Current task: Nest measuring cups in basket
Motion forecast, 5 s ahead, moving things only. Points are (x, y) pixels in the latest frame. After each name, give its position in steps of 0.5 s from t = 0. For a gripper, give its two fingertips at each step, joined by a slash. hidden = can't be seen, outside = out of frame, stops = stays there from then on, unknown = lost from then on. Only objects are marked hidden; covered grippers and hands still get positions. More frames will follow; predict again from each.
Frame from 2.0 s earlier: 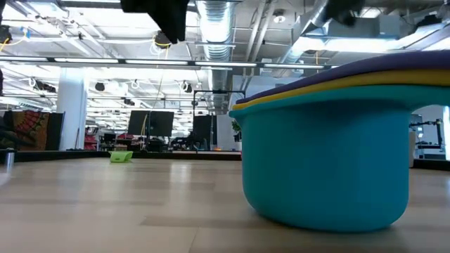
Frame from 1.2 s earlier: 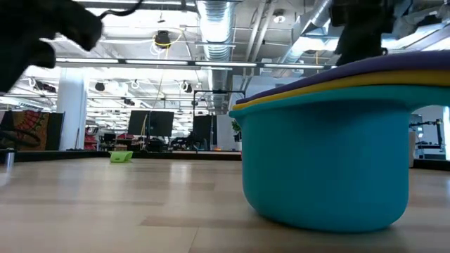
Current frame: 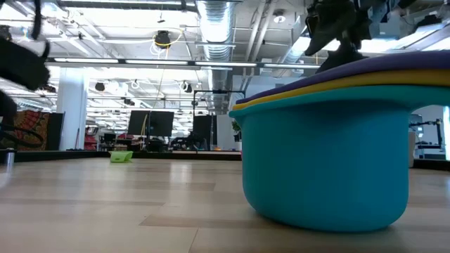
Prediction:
orange measuring cup: hidden hidden (21, 156) (30, 156) (34, 156) (34, 156) (34, 156) (34, 156) (37, 156) (51, 140) (128, 93)
robot's left gripper: outside (36, 134)/(35, 133) (63, 144)/(55, 143) (84, 132)/(74, 132) (69, 118)/(62, 118) (69, 87)/(70, 86) (14, 116)/(24, 114) (10, 133)/(32, 130) (45, 136)/(57, 135) (50, 154)/(50, 154) (140, 81)/(140, 81)
robot's right gripper: (306, 53)/(315, 76) (293, 50)/(299, 67) (292, 50)/(298, 67) (290, 52)/(297, 69) stops

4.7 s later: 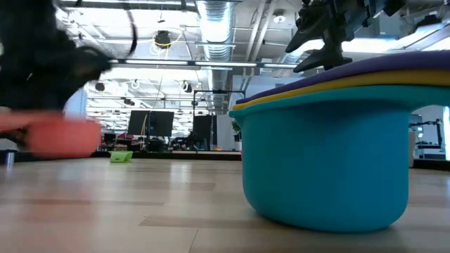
orange measuring cup: (57, 134) (176, 66) (272, 27) (319, 53) (337, 84) (339, 95) stops
robot's left gripper: (70, 133)/(70, 133) (180, 69)/(180, 69) (251, 46)/(251, 46) (265, 78)/(269, 76) (251, 97)/(272, 87) (210, 66)/(221, 61) (173, 104)/(175, 104) (236, 122)/(244, 115) (254, 142)/(264, 136) (251, 153)/(253, 152) (258, 91)/(258, 91)
robot's right gripper: (287, 50)/(295, 70) (293, 59)/(301, 75) (312, 61)/(319, 78) (320, 55)/(326, 72) (319, 55)/(326, 72) (327, 45)/(331, 65) (350, 53)/(354, 70) (339, 62)/(350, 78) (348, 60)/(359, 76) (347, 60)/(358, 75) (353, 61)/(362, 76)

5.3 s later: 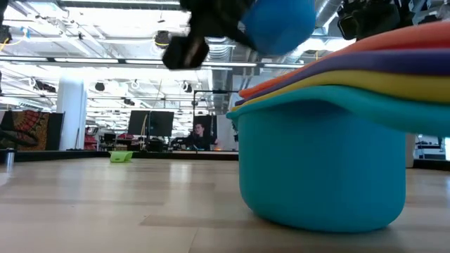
blue measuring cup: (279, 22) (309, 25) (305, 39) (311, 41) (327, 87) (328, 90) (328, 90) (334, 89) (338, 88) (341, 86) (345, 84)
robot's left gripper: (274, 44)/(274, 44) (284, 41)/(285, 40) (286, 70)/(287, 69) (291, 71)/(293, 69) (274, 79)/(298, 59) (216, 76)/(227, 65) (184, 73)/(193, 43) (267, 96)/(287, 60) (275, 104)/(295, 72) (203, 75)/(209, 58) (216, 78)/(223, 74)
robot's right gripper: (353, 61)/(361, 76) (358, 57)/(364, 72) (371, 51)/(375, 68) (371, 51)/(375, 70) (371, 49)/(375, 71) (400, 37)/(397, 67) (426, 29)/(417, 72) outside outside outside/(398, 27) (341, 17)/(341, 34)

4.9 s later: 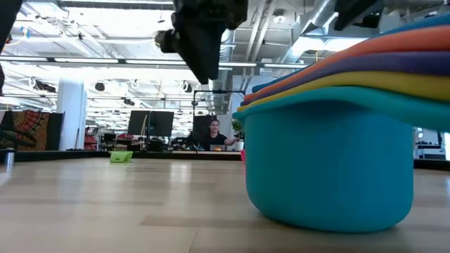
pink measuring cup: (254, 156) (254, 156) (254, 156) (252, 156) (251, 157) (244, 156) (243, 139) (245, 119) (254, 90) (274, 49) (294, 13)
robot's left gripper: (214, 78)/(220, 74) (239, 111)/(247, 108) (239, 134)/(245, 132) (242, 144)/(248, 141) (238, 148)/(243, 147) (232, 151)/(235, 150) (222, 152)/(223, 152) (226, 122)/(226, 122) (241, 90)/(241, 90) (264, 34)/(264, 34) (271, 16)/(272, 16)
robot's right gripper: (340, 11)/(340, 29) (338, 46)/(343, 57) (326, 62)/(334, 71) (324, 63)/(333, 72) (323, 65)/(332, 72) (300, 74)/(309, 81) (302, 72)/(311, 79) (316, 60)/(324, 68) (377, 31)/(381, 41) (399, 21)/(400, 34) (417, 9)/(417, 24)

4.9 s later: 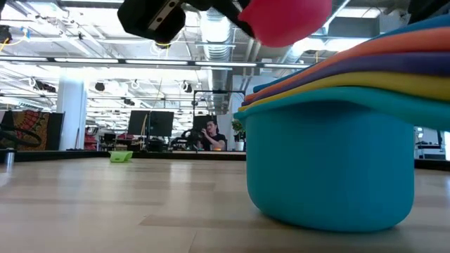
pink measuring cup: (290, 15) (309, 1) (315, 26) (330, 55) (343, 70) stops
green measuring cup: (121, 156) (121, 156) (121, 156) (121, 156) (121, 156) (121, 156) (121, 156) (121, 156) (121, 156) (121, 156) (138, 138)
robot's left gripper: (266, 23)/(266, 23) (290, 6)/(290, 5) (282, 51)/(283, 50) (268, 61)/(284, 48) (215, 68)/(228, 60) (195, 99)/(200, 99) (156, 123)/(162, 123) (121, 131)/(131, 132) (120, 141)/(127, 141) (119, 149)/(125, 149) (128, 143)/(128, 143)
robot's right gripper: (416, 10)/(415, 25) (426, 3)/(425, 20) outside/(429, 14) outside/(433, 16) outside/(432, 17) (401, 22)/(406, 41) (353, 52)/(362, 64) (320, 57)/(330, 69) (319, 60)/(329, 71) (319, 62)/(328, 72) (321, 60)/(327, 67)

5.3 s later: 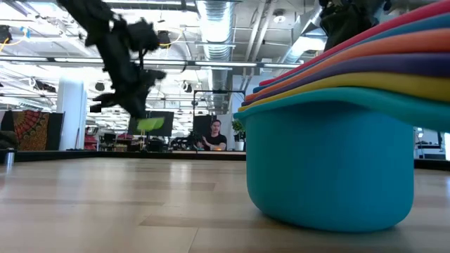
pink measuring cup: (343, 70) (343, 70) (343, 70) (343, 70) (343, 70) (343, 70) (343, 70) (343, 70) (343, 70) (349, 73) (346, 79)
green measuring cup: (150, 124) (188, 70) (238, 34) (278, 30) (314, 31) (331, 54) (337, 63) (337, 63) (337, 63) (346, 62) (306, 62)
robot's left gripper: (150, 119)/(150, 119) (185, 75)/(185, 75) (228, 47)/(228, 47) (287, 33)/(287, 33) (291, 47)/(291, 47) (282, 59)/(299, 45) outside (215, 84)/outside (228, 121)/(295, 52) (260, 117)/(323, 46) (257, 126)/(314, 67)
robot's right gripper: (324, 55)/(330, 63) (341, 38)/(346, 48) (372, 15)/(375, 28) outside/(403, 14) outside/(425, 2) outside outside outside/(410, 43) outside/(406, 80) (373, 68)/(372, 127) (339, 84)/(345, 137)

